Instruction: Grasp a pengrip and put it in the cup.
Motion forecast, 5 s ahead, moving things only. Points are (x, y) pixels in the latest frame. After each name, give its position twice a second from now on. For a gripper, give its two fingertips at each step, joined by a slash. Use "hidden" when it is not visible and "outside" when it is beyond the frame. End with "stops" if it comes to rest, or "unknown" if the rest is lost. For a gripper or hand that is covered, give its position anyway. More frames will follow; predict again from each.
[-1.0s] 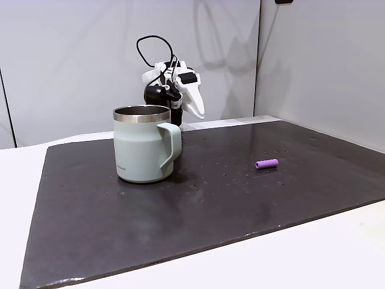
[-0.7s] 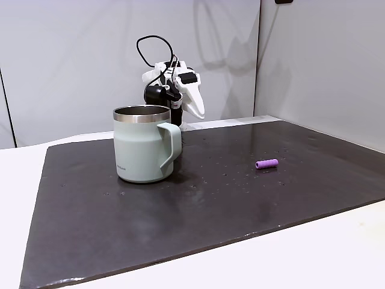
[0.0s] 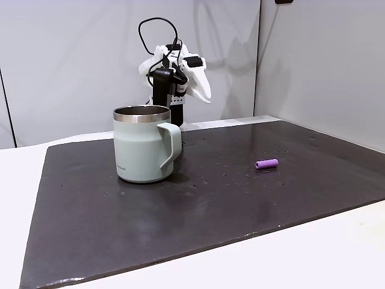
purple pen grip: (266, 164) (266, 164) (266, 164) (266, 164) (266, 164) (266, 164) (263, 161) (271, 82) (214, 66) (152, 62) (143, 67)
white robot gripper: (210, 100)/(208, 102) (223, 69)/(220, 71) (264, 57)/(250, 70) (277, 104)/(260, 108) (279, 148)/(262, 146) (273, 167)/(259, 161) (264, 164)/(259, 161) (271, 82)/(264, 81) (213, 67)/(210, 67) (149, 62)/(152, 63) (138, 66)/(142, 69)

